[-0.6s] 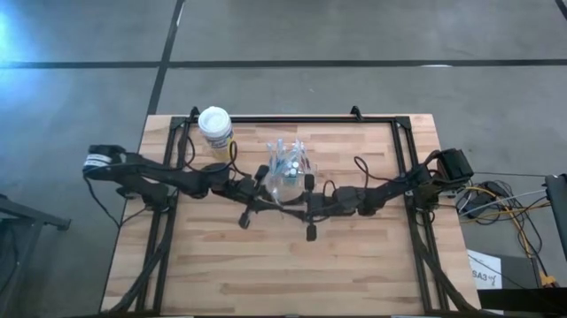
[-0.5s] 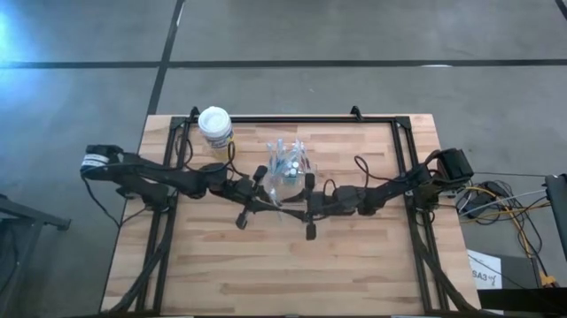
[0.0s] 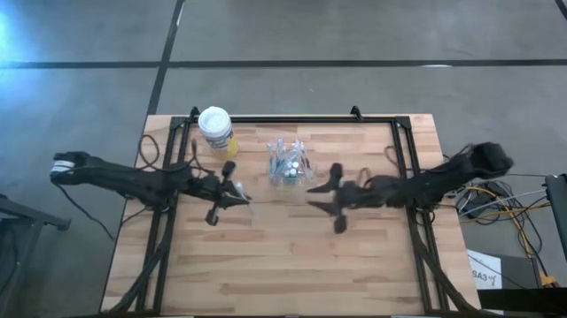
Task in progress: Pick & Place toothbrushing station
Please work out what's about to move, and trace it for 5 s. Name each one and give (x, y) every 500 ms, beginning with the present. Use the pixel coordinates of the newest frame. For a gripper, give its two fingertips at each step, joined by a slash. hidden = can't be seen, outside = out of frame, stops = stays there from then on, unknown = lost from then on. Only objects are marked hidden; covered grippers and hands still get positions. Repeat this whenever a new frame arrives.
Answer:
wrapped toothbrush: (245, 199) (243, 186) (248, 172) (270, 159) (276, 161) stops
robot's left gripper: (251, 198)/(251, 200) (234, 187)/(233, 189) (250, 165)/(250, 167) (273, 157)/(273, 159) (279, 159)/(279, 161) (280, 163)/(280, 165) (277, 160)/(279, 171) (257, 167)/(256, 179) (225, 178)/(224, 179) (221, 181)/(220, 181) (221, 188)/(221, 188)
robot's right gripper: (305, 203)/(304, 192) (349, 188)/(349, 188) (357, 187)/(357, 187) (355, 188)/(355, 188) (354, 189)/(354, 189) (354, 189)/(354, 189) (354, 189)/(354, 189) (353, 190)/(353, 190) (353, 185)/(353, 185) (354, 179)/(354, 179) (352, 178)/(352, 178)

